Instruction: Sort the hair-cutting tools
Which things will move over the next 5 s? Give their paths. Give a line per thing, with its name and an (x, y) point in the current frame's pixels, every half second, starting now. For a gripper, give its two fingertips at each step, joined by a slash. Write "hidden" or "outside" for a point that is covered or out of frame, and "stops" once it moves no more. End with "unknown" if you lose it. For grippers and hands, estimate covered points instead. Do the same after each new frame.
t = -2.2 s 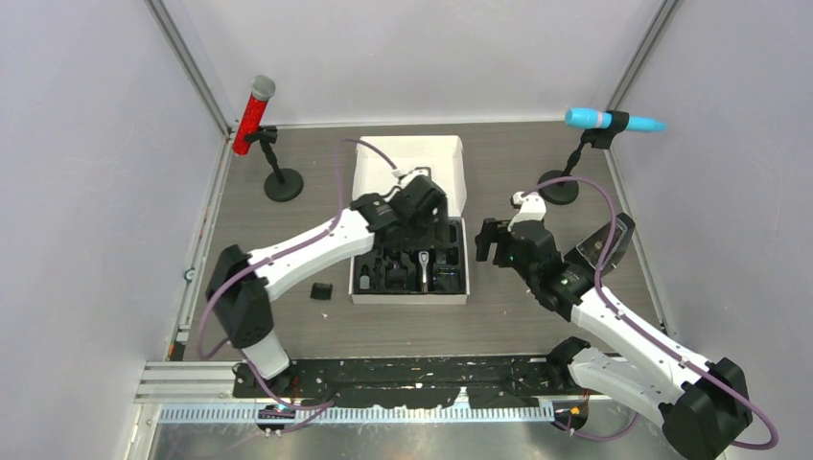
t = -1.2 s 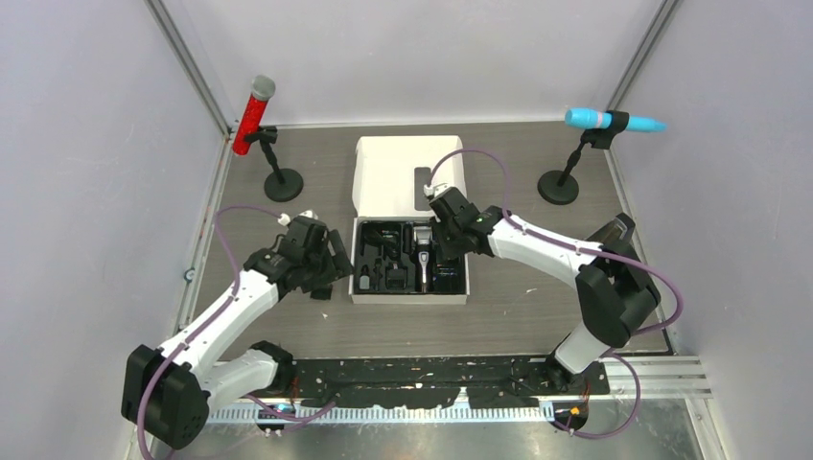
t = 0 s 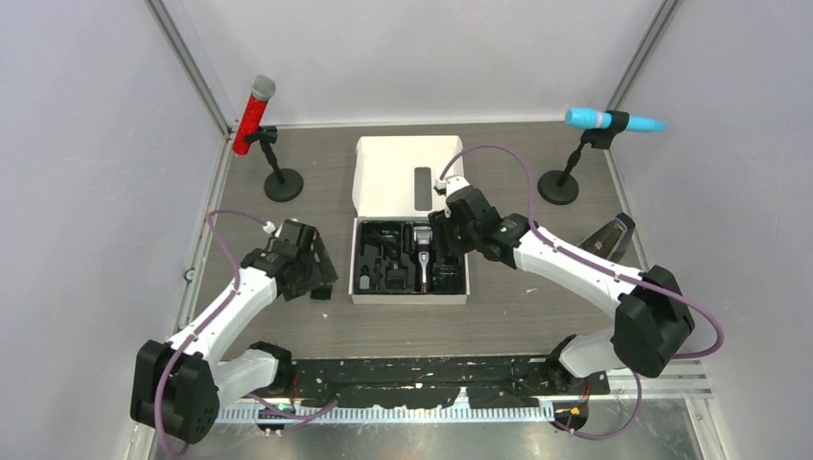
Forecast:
robot's left gripper: (304, 291)/(332, 278) (303, 303)/(331, 292) (309, 297)/(329, 289) (312, 293)/(330, 287) (313, 289)/(329, 283) (311, 281)/(327, 275) (338, 266)/(355, 265) (402, 258)/(415, 268) (435, 273)/(443, 288) stops
robot's right gripper: (436, 246)/(456, 238) (435, 248)/(457, 239) (435, 249)/(457, 240) (436, 249)/(458, 240) (436, 248)/(459, 239) (437, 246)/(459, 238) (438, 244)/(461, 236) (476, 235)/(506, 233) (499, 230)/(532, 235) stops

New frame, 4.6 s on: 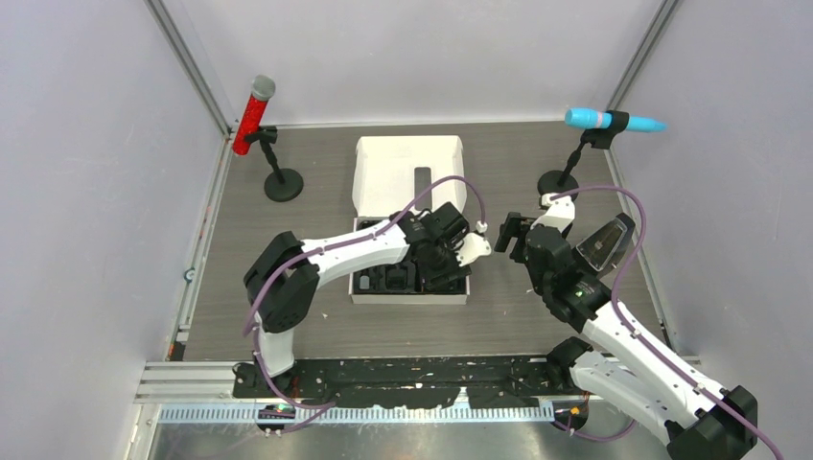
white hair clipper box with hinged lid: (409, 220) (410, 221) (410, 222) (410, 222) (410, 222) (410, 222) (410, 222) (410, 217) (411, 225) (411, 240) (412, 244)
robot's left gripper: (438, 272)/(443, 288) (440, 269)/(445, 293) (426, 259)/(438, 284) (348, 239)/(373, 243) (323, 210)/(347, 200) (344, 177)/(365, 167) (359, 181)/(378, 170) (359, 180)/(377, 168) (354, 199)/(373, 192) (352, 241)/(372, 240) (312, 253)/(339, 251)
robot's right gripper: (501, 229)/(534, 234) (499, 226)/(532, 231) (486, 233)/(518, 234) (466, 251)/(495, 247) (467, 203)/(498, 208) (452, 183)/(479, 191) (441, 181)/(465, 190) (441, 169)/(465, 176) (440, 189)/(464, 188) (448, 234)/(471, 224) (468, 244)/(496, 232)

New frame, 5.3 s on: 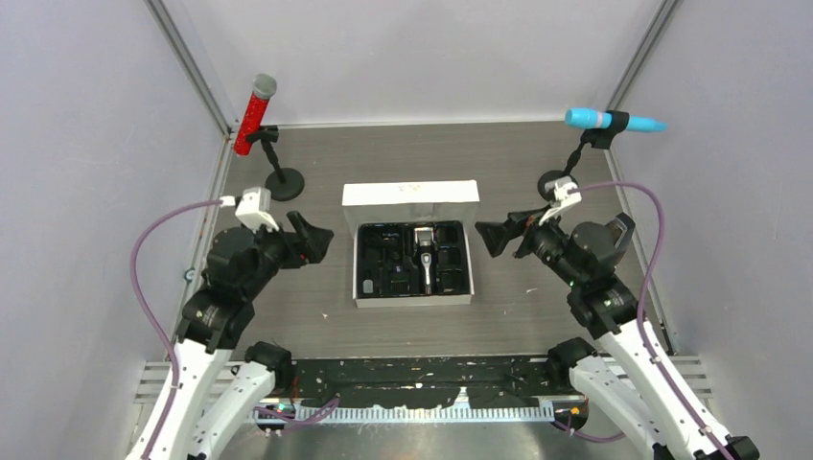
white hair clipper box with hinged lid: (412, 244) (412, 244) (412, 244) (412, 244) (412, 244) (412, 250) (412, 258) stops
robot's left gripper: (302, 234)/(332, 230) (315, 190)/(350, 179) (331, 208)/(363, 196) (343, 213)/(372, 198) (348, 212)/(374, 196) (346, 229)/(373, 214) (341, 253)/(368, 240) (333, 290)/(361, 278) (325, 291)/(354, 280) (334, 278)/(363, 267) (343, 284)/(369, 274)
robot's right gripper: (477, 224)/(508, 213) (463, 178)/(497, 176) (454, 195)/(485, 196) (446, 199)/(472, 204) (445, 197)/(469, 204) (446, 207)/(470, 214) (449, 225)/(474, 229) (458, 256)/(482, 258) (463, 260)/(489, 258) (453, 259)/(476, 256) (452, 273)/(473, 271)

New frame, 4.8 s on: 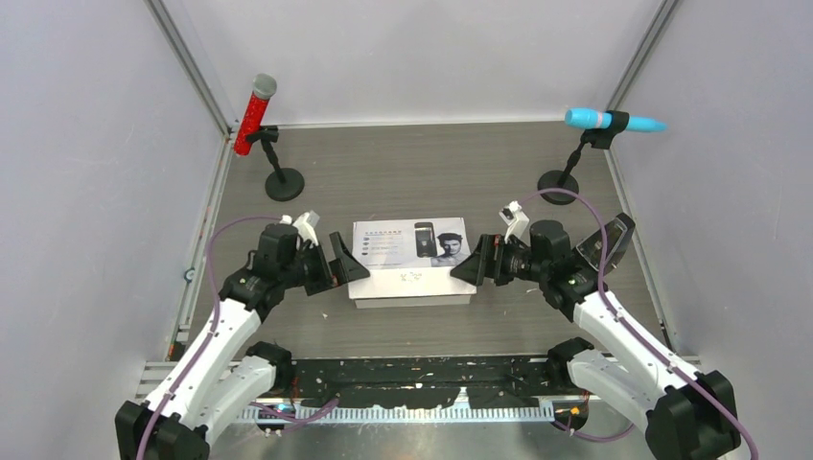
robot's left gripper: (341, 282)/(368, 272) (346, 287)/(368, 279) (344, 304)/(367, 295) (338, 271)/(366, 267) (349, 271)/(368, 268) (350, 283)/(368, 278) (351, 300)/(370, 294) (353, 304)/(372, 297) (352, 307)/(371, 300) stops
robot's right gripper: (452, 271)/(473, 269) (453, 275)/(474, 273) (457, 283)/(477, 283) (456, 268)/(479, 263) (452, 265)/(473, 260) (455, 278)/(474, 276) (455, 285)/(476, 287) (454, 290)/(475, 292) (453, 295)/(474, 298) stops

